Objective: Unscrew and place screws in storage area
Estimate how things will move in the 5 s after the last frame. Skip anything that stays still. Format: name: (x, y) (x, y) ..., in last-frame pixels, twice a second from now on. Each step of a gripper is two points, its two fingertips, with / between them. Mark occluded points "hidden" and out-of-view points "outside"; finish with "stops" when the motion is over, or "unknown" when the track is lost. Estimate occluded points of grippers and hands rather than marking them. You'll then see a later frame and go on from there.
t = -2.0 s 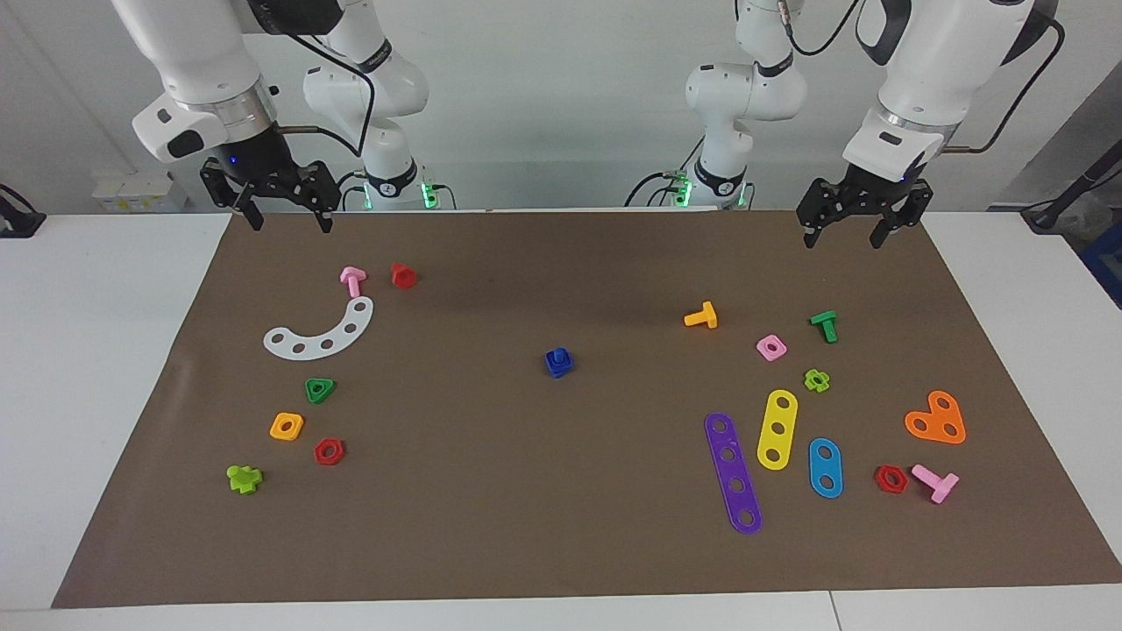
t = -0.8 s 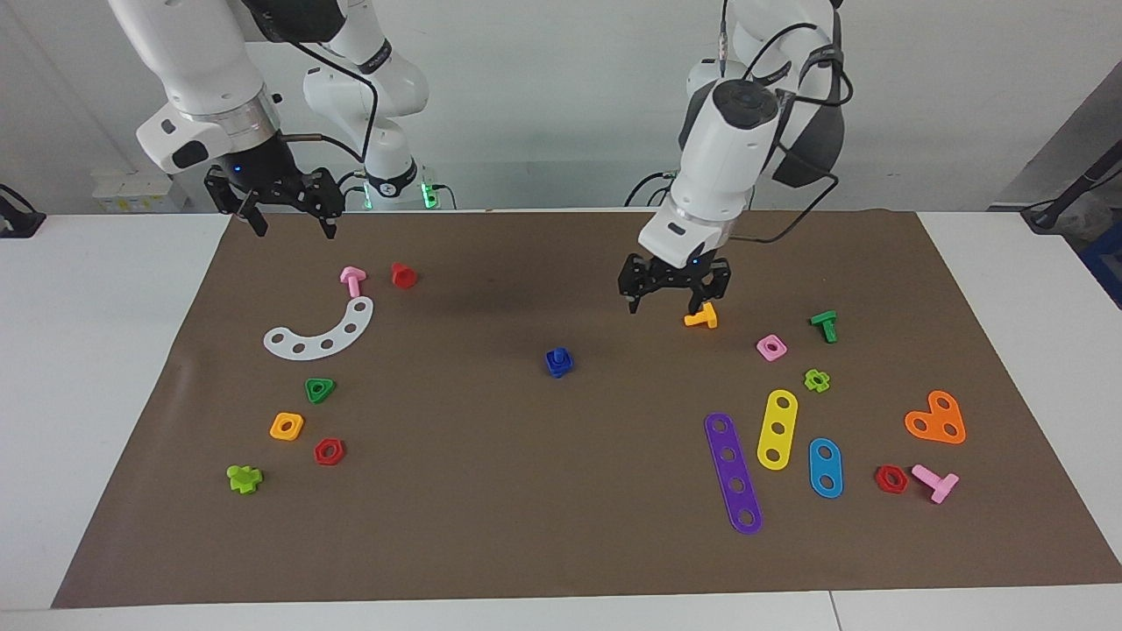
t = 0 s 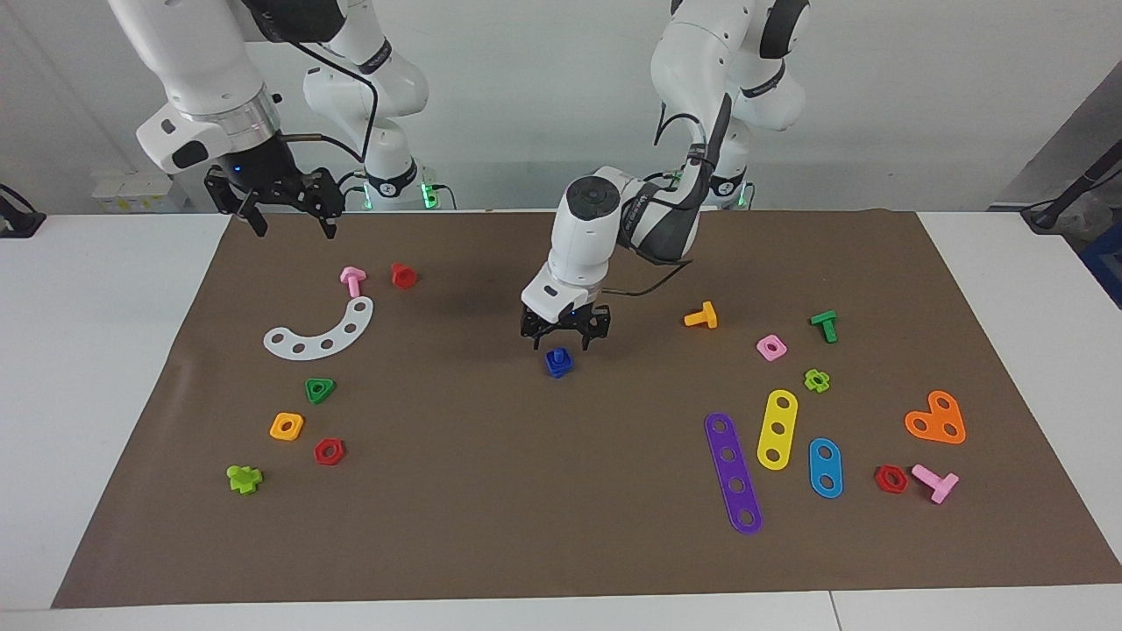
blue square nut: (559, 359) (559, 359) (559, 359) (559, 359) (558, 359) (556, 359) (556, 352) (637, 384) (699, 393) (723, 389) (729, 389)
robot's left gripper: (536, 347)/(581, 347) (538, 352)/(575, 352) (536, 354)/(573, 354) (537, 357)/(572, 357) (543, 359)/(566, 359) (543, 359)/(566, 359) (539, 351)/(564, 350) (622, 382)/(648, 380) (691, 386)/(716, 389) (721, 380)/(751, 387) (730, 374)/(780, 386)
robot's right gripper: (265, 232)/(329, 234) (265, 232)/(329, 234) (265, 232)/(329, 234) (265, 232)/(329, 234) (265, 232)/(329, 234) (265, 231)/(329, 234) (275, 236)/(340, 237) (324, 269)/(385, 266) (437, 312)/(492, 308) (496, 352)/(544, 348) (528, 358)/(568, 356)

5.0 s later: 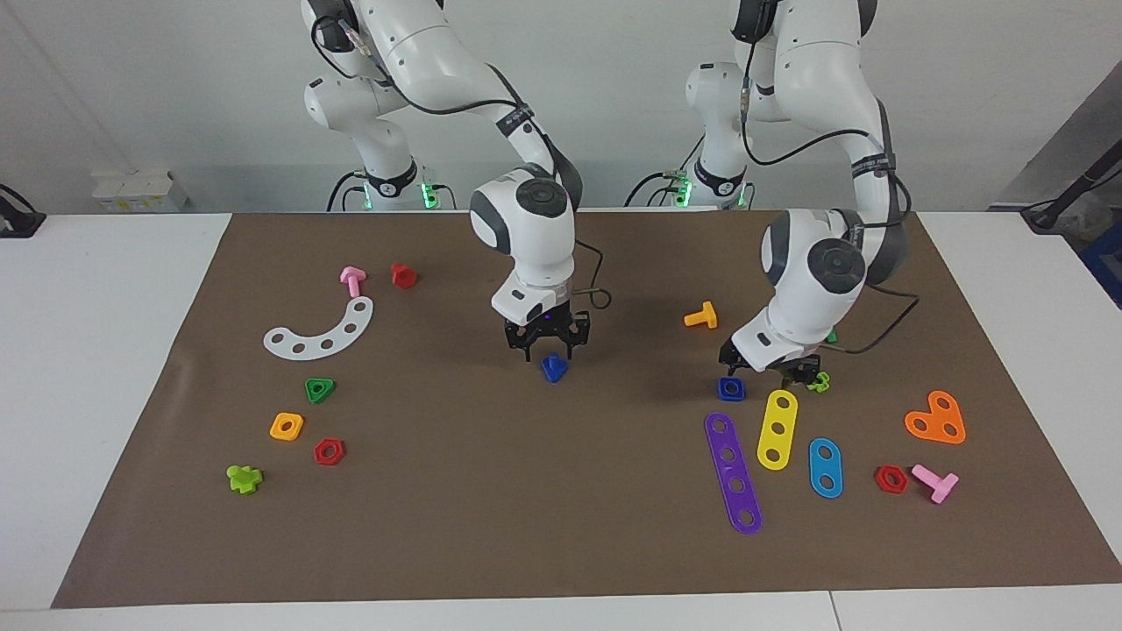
blue triangular-head screw: (554, 368) (551, 370) (529, 381) (486, 403) (452, 413) (417, 427) (393, 417) stops
robot's left gripper: (735, 372)/(785, 384) (822, 335)/(873, 340) (856, 284)/(911, 288) (845, 243)/(908, 247) (837, 240)/(901, 246) (828, 233)/(890, 239) (831, 229)/(893, 235) (858, 208)/(925, 214) (864, 230)/(932, 238) (852, 231)/(917, 239) (852, 230)/(917, 238)
robot's right gripper: (529, 359)/(568, 357) (543, 364)/(558, 364) (522, 378)/(532, 378) (478, 397)/(489, 397) (444, 409)/(454, 409) (408, 421)/(419, 420) (382, 409)/(393, 408) (381, 407)/(392, 405) (358, 400)/(405, 394) (314, 332)/(375, 328) (260, 276)/(326, 277)

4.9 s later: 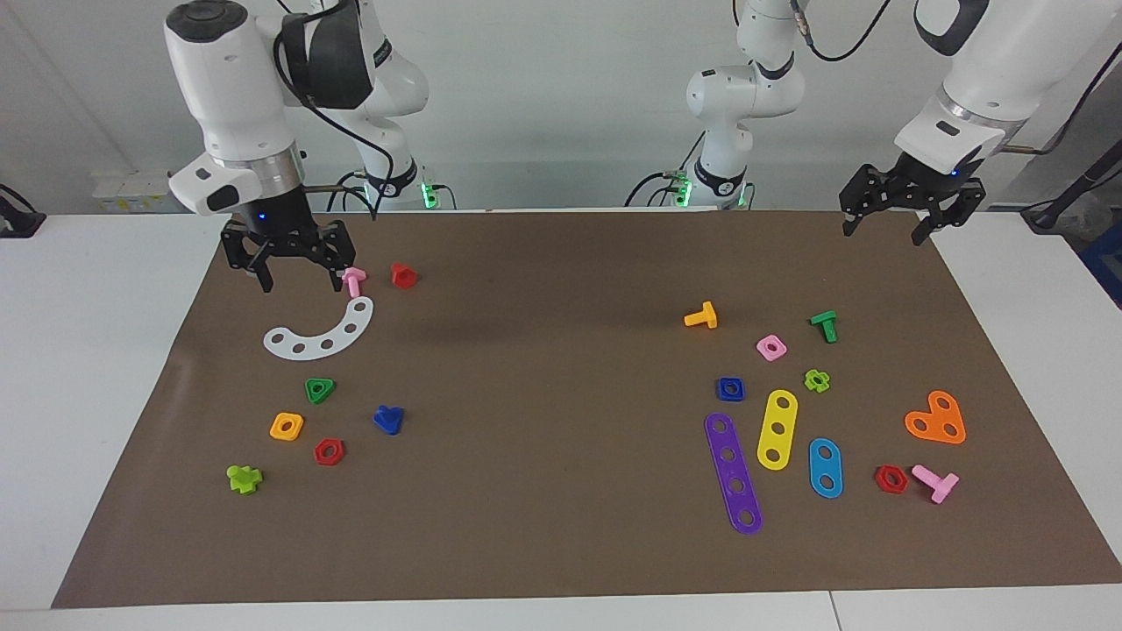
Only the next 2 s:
robot's right gripper: (271, 288)/(336, 288) (247, 244)/(313, 250) (257, 232)/(319, 239) stops

